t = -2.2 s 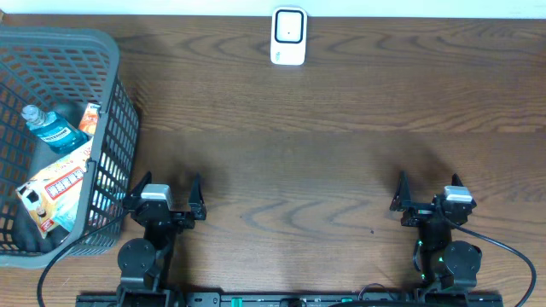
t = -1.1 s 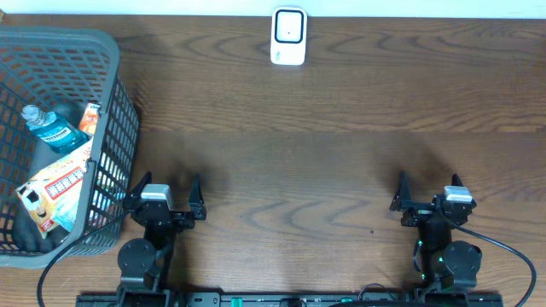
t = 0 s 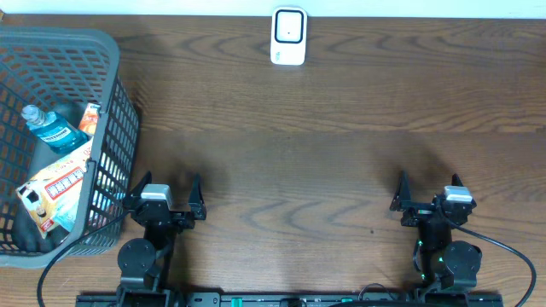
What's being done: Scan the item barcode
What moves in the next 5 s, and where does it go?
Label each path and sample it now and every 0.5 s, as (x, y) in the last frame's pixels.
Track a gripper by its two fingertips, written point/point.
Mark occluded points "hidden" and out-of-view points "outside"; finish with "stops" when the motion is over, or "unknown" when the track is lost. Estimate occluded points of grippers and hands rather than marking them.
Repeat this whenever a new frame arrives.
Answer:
robot's left gripper: (151, 173)/(196, 175) (151, 173)/(196, 175) (151, 173)/(196, 175) (151, 173)/(196, 175) (151, 173)/(196, 175) (151, 173)/(196, 175) (150, 173)/(195, 175) (149, 173)/(194, 175) (187, 175)/(223, 187) (184, 152)/(223, 174) (174, 83)/(221, 103)

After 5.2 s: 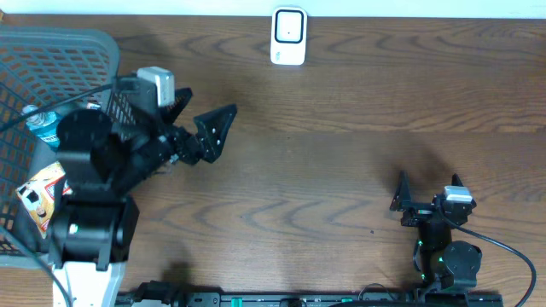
blue mouthwash bottle: (55, 130) hidden (55, 130) (55, 130) (55, 130) (49, 124) (54, 118) (99, 70) (215, 89) (287, 126) (291, 135)
robot's left gripper: (193, 89)/(233, 105) (127, 60)/(173, 52) (38, 105)/(53, 59) (41, 137)/(39, 92) (43, 141)/(39, 99) (45, 126)/(44, 116) (34, 129)/(34, 117) (45, 80)/(47, 65) (229, 86)/(239, 78) (284, 129)/(296, 128) (276, 129)/(298, 130)

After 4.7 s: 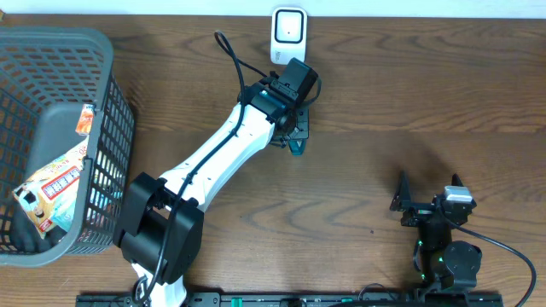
blue mouthwash bottle: (293, 133) (290, 136) (286, 139) (281, 143) stops
red snack bar: hidden hidden hidden hidden hidden hidden hidden hidden hidden (38, 133) (162, 77)
light teal wipes packet: (71, 211) (71, 211) (71, 211) (71, 211) (71, 211) (71, 211) hidden hidden hidden (78, 223) hidden
robot's left gripper: (283, 127)/(295, 127) (268, 130)/(303, 133) (255, 137)/(294, 143) (242, 137)/(281, 146) (138, 56)/(193, 42) (21, 199)/(34, 148) (78, 244)/(84, 202) (96, 240)/(98, 215) (94, 230)/(94, 228) (12, 134)/(12, 133) (171, 65)/(172, 65)

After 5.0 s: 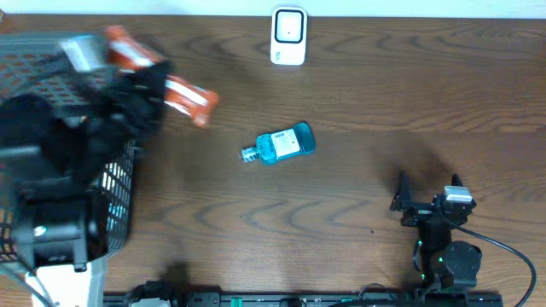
red snack bar: (162, 77) (310, 123) (332, 157) (332, 169) stops
robot's left gripper: (171, 65)/(172, 65) (331, 126)/(332, 127) (337, 161)/(339, 163) (330, 158)/(348, 170) (284, 98)/(324, 119) (67, 125)/(100, 84) (56, 188)/(76, 143) (81, 208)/(105, 173) (89, 216)/(113, 186) (84, 217)/(103, 186) (97, 209)/(97, 208)

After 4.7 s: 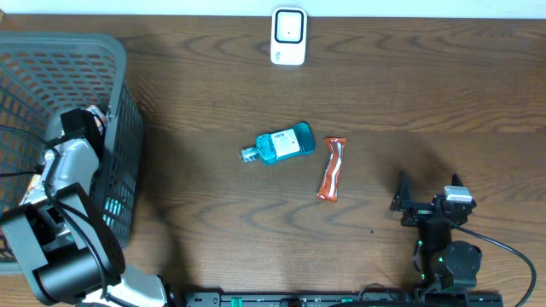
light teal wipes packet: hidden hidden hidden hidden hidden hidden hidden (208, 150) (284, 186) (292, 199) (288, 197)
robot's left gripper: (90, 208)/(100, 191) (98, 216)/(99, 215) (89, 186)/(104, 166) (96, 215)/(121, 179) (116, 223)/(125, 208) (110, 198)/(111, 196) (57, 131)/(59, 127) (224, 141)/(227, 141) (311, 190)/(314, 191) (304, 202)/(309, 204) (292, 191)/(322, 202)

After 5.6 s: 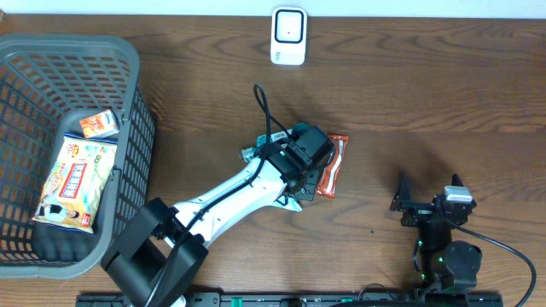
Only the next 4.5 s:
robot's left gripper: (296, 184)/(300, 185) (293, 183)/(294, 183) (291, 190)/(292, 190) (285, 178)/(287, 178) (284, 196)/(286, 196) (286, 209)/(287, 209) (232, 141)/(281, 138) (52, 138)/(89, 94) (36, 197)/(43, 149) (66, 205)/(75, 167)

